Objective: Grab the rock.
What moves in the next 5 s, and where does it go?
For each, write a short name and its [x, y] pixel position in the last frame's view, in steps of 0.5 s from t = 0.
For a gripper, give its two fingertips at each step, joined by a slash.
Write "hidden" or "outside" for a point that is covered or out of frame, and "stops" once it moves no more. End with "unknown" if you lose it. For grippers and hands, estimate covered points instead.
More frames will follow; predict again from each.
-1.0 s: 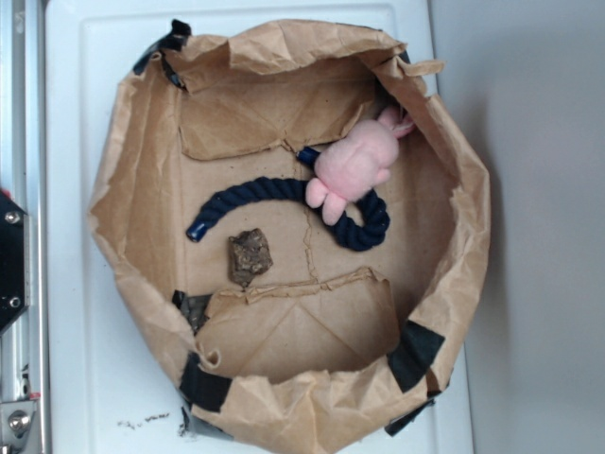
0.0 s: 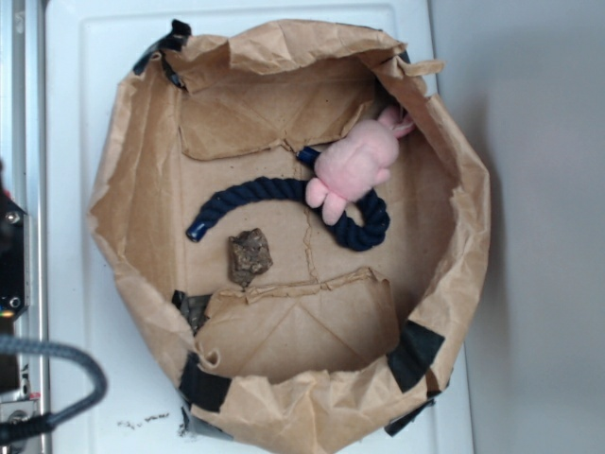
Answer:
black robot gripper: outside outside outside [147, 331]/[255, 331] [228, 300]/[331, 304] [278, 235]/[378, 236] [285, 204]/[384, 204] [266, 205]/[364, 205] [251, 199]/[340, 199] [219, 219]/[302, 219] [203, 235]/[279, 235]

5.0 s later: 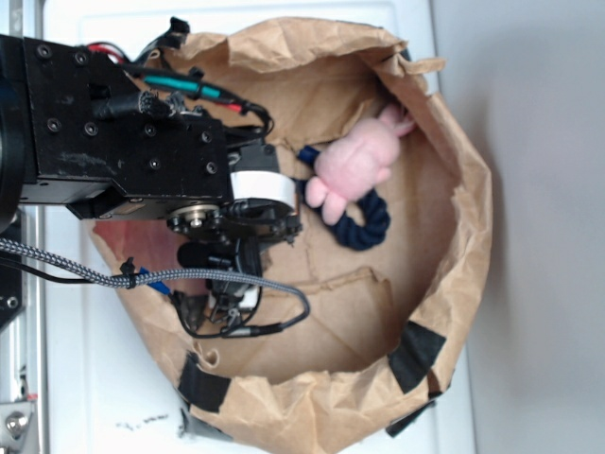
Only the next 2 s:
black robot gripper: [203, 235]/[279, 235] [197, 245]/[243, 245] [197, 249]/[238, 249] [187, 250]/[229, 250] [189, 241]/[234, 241]

